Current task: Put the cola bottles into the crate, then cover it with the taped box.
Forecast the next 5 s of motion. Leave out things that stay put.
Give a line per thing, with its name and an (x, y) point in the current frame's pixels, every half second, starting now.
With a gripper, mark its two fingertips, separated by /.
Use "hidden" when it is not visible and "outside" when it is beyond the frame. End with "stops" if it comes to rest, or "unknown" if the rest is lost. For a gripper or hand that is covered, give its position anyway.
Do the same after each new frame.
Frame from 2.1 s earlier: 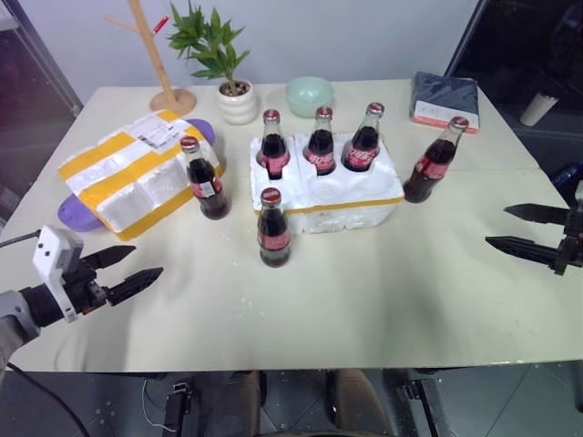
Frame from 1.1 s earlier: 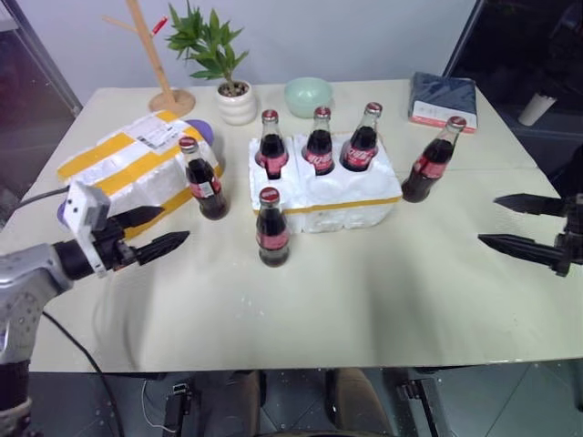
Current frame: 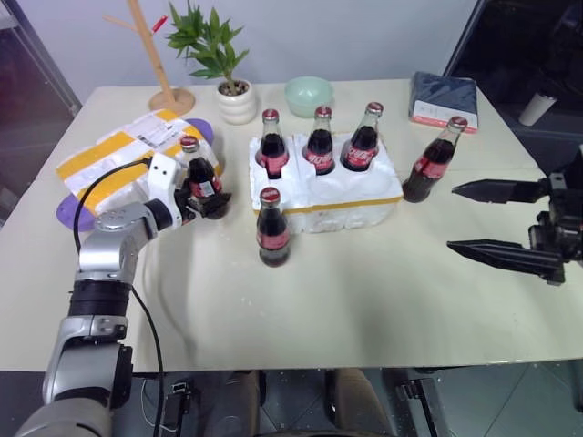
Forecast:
glass cola bottle: (204, 179) (245, 155) (292, 123) (314, 148) (324, 167) (328, 175) stops
glass cola bottle: (273, 229) (273, 229) (273, 229) (273, 229) (273, 229) (273, 229) (273, 229) (273, 229) (277, 227) (254, 205) (240, 120)
left gripper: (202, 178)/(231, 194) (248, 160)/(267, 176) (305, 137)/(315, 155) (318, 144)/(328, 169) (320, 145)/(330, 177) (284, 154)/(297, 188) (237, 219)/(264, 249) (260, 226)/(286, 255) (272, 222)/(295, 244) (256, 205)/(275, 225) (253, 130)/(267, 148)
right gripper: (451, 190)/(446, 243) (458, 194)/(447, 245) (466, 200)/(448, 250) (458, 196)/(439, 245) (440, 188)/(421, 237) (419, 184)/(404, 233) (405, 189)/(397, 235) (406, 196)/(397, 240) (408, 196)/(397, 242) (405, 199)/(394, 244) (403, 198)/(391, 242)

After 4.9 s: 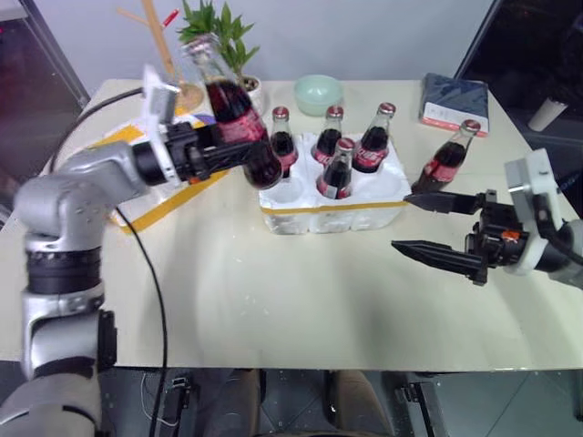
glass cola bottle: (236, 115) (255, 143) (275, 172) (272, 178) stops
glass cola bottle: (434, 162) (434, 162) (434, 162) (434, 162) (434, 162) (435, 156) (432, 131) (393, 133) (383, 143) (363, 147) (378, 153)
left gripper: (251, 127)/(264, 144) (265, 144)/(279, 167) (280, 160)/(295, 189) (259, 154)/(267, 193) (294, 172)/(302, 216) (294, 165)/(303, 212) (295, 159)/(306, 206) (295, 155)/(307, 201) (292, 151)/(305, 198) stops
right gripper: (403, 198)/(391, 242) (404, 198)/(390, 240) (405, 197)/(389, 237) (449, 178)/(416, 201) (454, 159)/(418, 170) (438, 146)/(406, 156) (430, 125)/(404, 134) (389, 127)/(362, 139) (382, 135)/(356, 149) (362, 140)/(337, 160) (375, 147)/(350, 166)

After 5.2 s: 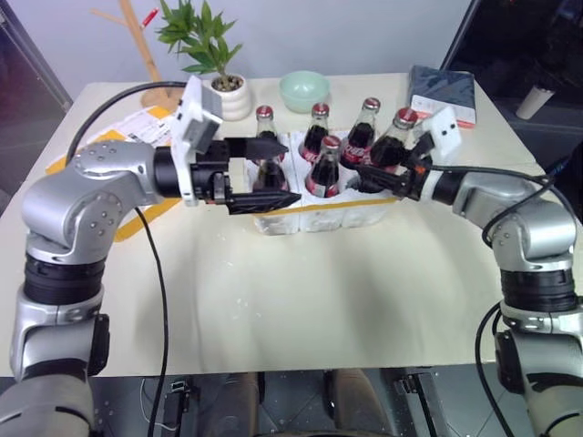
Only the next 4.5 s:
glass cola bottle: (383, 156) (372, 167) (368, 169) (375, 169) (377, 169) (377, 169) (377, 169) (377, 169) (377, 169) hidden
white foam box with yellow tape: (138, 172) (138, 172) (138, 172) (138, 172) (140, 168) (140, 160) (160, 111) (223, 67) (303, 104) (334, 132)
left gripper: (290, 149)/(302, 196) (215, 154)/(239, 198) (80, 171)/(146, 224) (15, 201)/(83, 249) (52, 196)/(86, 226) (78, 185)/(91, 202) (83, 135)/(96, 152) (129, 81)/(140, 99) (205, 105)/(213, 123) (241, 117)/(246, 135)
right gripper: (380, 149)/(355, 168) (401, 137)/(377, 161) (427, 123)/(406, 154) (423, 147)/(412, 189) (432, 152)/(426, 205) (441, 152)/(435, 211) (443, 156)/(433, 211) (439, 162)/(427, 213) (439, 161)/(425, 207) (440, 159)/(424, 204)

